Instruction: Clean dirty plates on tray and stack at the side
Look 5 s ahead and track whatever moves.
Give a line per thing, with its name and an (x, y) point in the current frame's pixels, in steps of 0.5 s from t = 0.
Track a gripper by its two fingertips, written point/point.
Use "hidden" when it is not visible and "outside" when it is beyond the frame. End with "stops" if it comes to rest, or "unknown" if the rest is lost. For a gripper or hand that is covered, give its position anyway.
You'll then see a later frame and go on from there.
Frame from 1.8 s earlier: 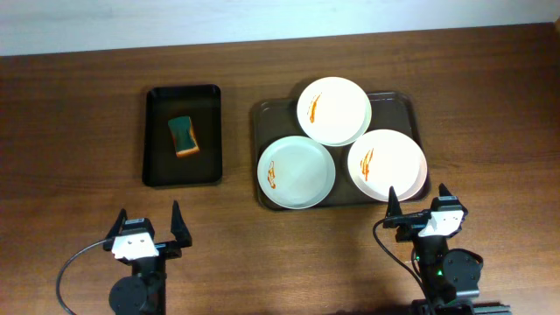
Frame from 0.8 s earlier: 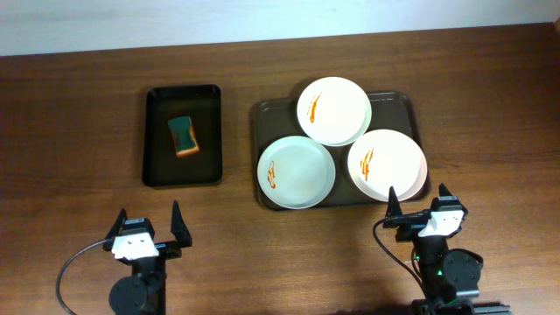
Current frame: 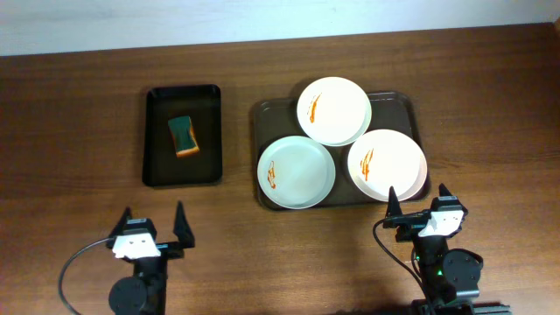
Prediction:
green and orange sponge: (184, 136) (184, 136) (184, 136) (184, 136) (184, 136) (184, 135) (185, 133) (185, 131) (184, 129) (182, 128) (178, 112)
robot's left gripper: (130, 207)/(178, 201) (150, 183)/(204, 201) (143, 107)/(188, 107) (171, 135)/(202, 126) (178, 146)/(203, 140) (174, 146)/(199, 140) (176, 142)/(201, 136) (170, 129)/(205, 120) (171, 117)/(199, 111) (178, 108)/(188, 106) (177, 132)/(191, 129)

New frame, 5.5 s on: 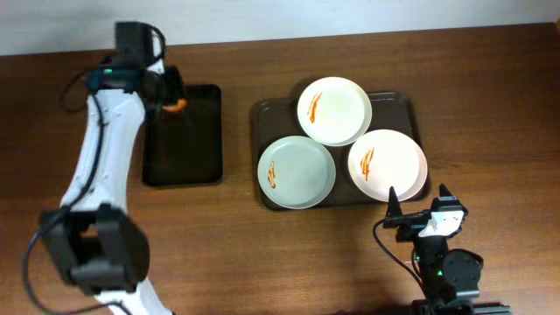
green and orange sponge: (174, 97) (187, 114) (195, 117) (186, 97) (175, 86) (163, 76) (175, 114) (222, 136) (279, 163) (302, 174) (303, 173)
robot's left gripper: (176, 94)/(176, 94) (195, 105)/(195, 105) (197, 100)/(197, 100) (190, 76)/(190, 76) (170, 73)/(170, 73) (181, 91)/(181, 91) (185, 126)/(185, 126) (249, 139)/(249, 139) (300, 167)/(314, 171) (194, 118)/(238, 112) (205, 133)/(247, 128)
robot's right gripper: (394, 188)/(439, 187) (394, 188)/(439, 187) (394, 188)/(439, 187) (394, 188)/(439, 187) (394, 188)/(439, 187) (394, 188)/(439, 187) (394, 188)/(439, 187) (394, 188)/(439, 187) (394, 188)/(439, 187) (394, 188)/(439, 187) (383, 218)/(419, 179)

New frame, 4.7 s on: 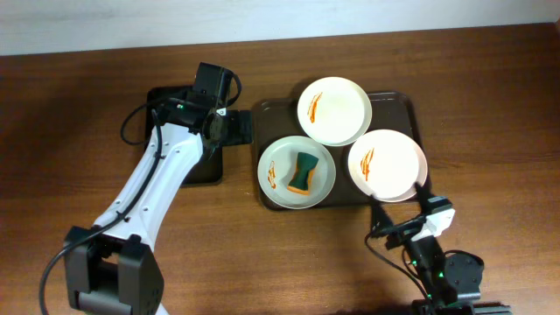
green and orange sponge: (303, 173) (303, 173) (303, 173) (303, 173) (299, 173) (296, 176) (289, 175) (263, 167) (277, 180) (243, 160) (184, 126)
pale blue plate: (296, 172) (296, 172) (296, 172) (296, 172) (293, 173) (290, 175) (289, 175) (286, 175) (287, 175) (283, 171) (289, 154)
pinkish white plate: (388, 165) (388, 165) (388, 165) (388, 165) (385, 166) (381, 168) (380, 168) (377, 169) stops
robot's left gripper: (204, 130)/(246, 126) (206, 133)/(248, 129) (206, 135)/(248, 131) (209, 136)/(248, 132) (269, 157)/(292, 160) (290, 173)/(308, 178) (295, 174)/(296, 174) (265, 148)/(265, 148) (279, 180)/(279, 180) (249, 149)/(249, 149) (183, 118)/(183, 118)
robot's right gripper: (376, 193)/(416, 184) (376, 158)/(417, 136) (330, 140)/(351, 143) (326, 176)/(334, 177) (326, 171)/(327, 171) (323, 172)/(323, 172) (323, 171)/(324, 171) (321, 173)/(321, 173) (321, 172)/(321, 172) (321, 173)/(321, 173) (332, 141)/(332, 141)

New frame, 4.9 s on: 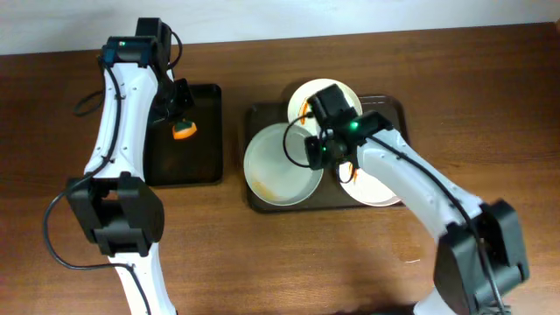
green and orange sponge: (183, 123) (188, 133) (188, 134) (188, 133) (188, 132) (188, 132) (191, 134) (210, 137) (268, 145) (284, 155) (271, 149)
pale blue plate: (283, 164) (334, 122) (456, 124) (463, 140) stops
cream plate: (325, 113) (325, 113) (325, 113) (325, 112) (329, 111) (321, 111) (299, 133) (288, 167) (291, 156) stops
robot's left gripper: (182, 117)/(182, 117) (187, 128)/(187, 128) (187, 129)/(187, 129) (187, 129)/(187, 129) (187, 127)/(187, 127) (187, 127)/(187, 127) (189, 127)/(189, 127) (214, 132)/(214, 132) (277, 140)/(277, 140) (292, 151)/(292, 151) (270, 146)/(270, 146)
robot's right gripper: (321, 155)/(321, 155) (335, 121)/(336, 121) (508, 155)/(509, 155) (333, 119)/(368, 120) (342, 122)/(356, 126) (351, 119)/(372, 127) (323, 142)/(329, 143) (320, 162)/(320, 162) (326, 159)/(327, 159) stops

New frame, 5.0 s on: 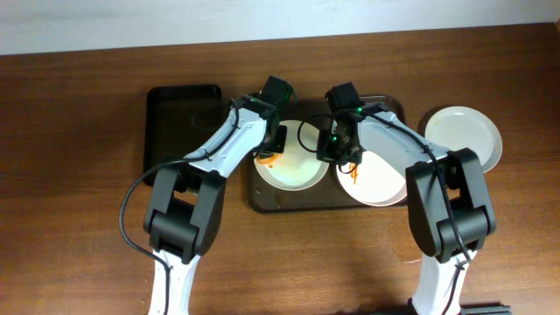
green and orange sponge: (271, 149) (271, 154) (286, 160) (270, 144) (278, 150) (279, 151) (267, 146) (278, 157) (245, 150) (213, 143) (194, 138)
cream plate: (291, 156) (294, 154) (294, 154) (288, 153) (290, 154) (291, 153) (287, 152) (294, 151) (301, 138) (309, 124) (337, 115)
robot's left gripper: (270, 146)/(270, 146) (275, 150)/(275, 150) (291, 159)/(291, 159) (256, 144)/(256, 144) (259, 132)/(259, 132) (286, 152)/(286, 152) (253, 134)/(253, 134) (283, 158)/(283, 158) (222, 106)/(222, 106) (192, 132)/(192, 132) (192, 132)/(192, 132)
robot's right gripper: (327, 159)/(328, 159) (330, 158)/(330, 158) (330, 158)/(330, 158) (323, 159)/(323, 159) (327, 158)/(327, 158) (328, 158)/(328, 158) (326, 158)/(326, 159) (328, 158)/(328, 158) (329, 160)/(329, 160) (340, 126)/(341, 125) (327, 119)/(327, 119)

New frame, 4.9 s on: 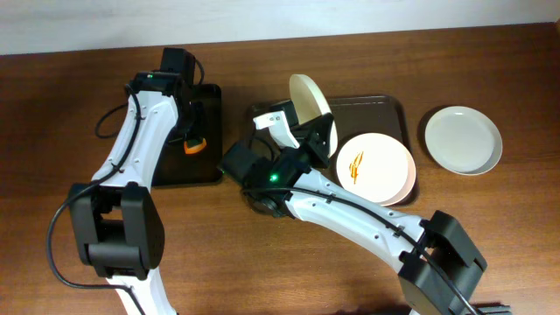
cream plate: (313, 116) (432, 115) (463, 139) stops
pinkish white plate: (375, 170) (375, 170) (375, 170) (375, 170) (372, 168) (353, 160) (334, 153) (323, 151) (316, 154) stops
robot's right gripper: (331, 116)/(331, 116) (459, 142)/(460, 142) (481, 162)/(485, 168) (393, 170)/(417, 187) (391, 184)/(404, 193) (348, 167)/(359, 172) (353, 151)/(364, 150) (354, 161)/(367, 164) (350, 159)/(350, 159) stops

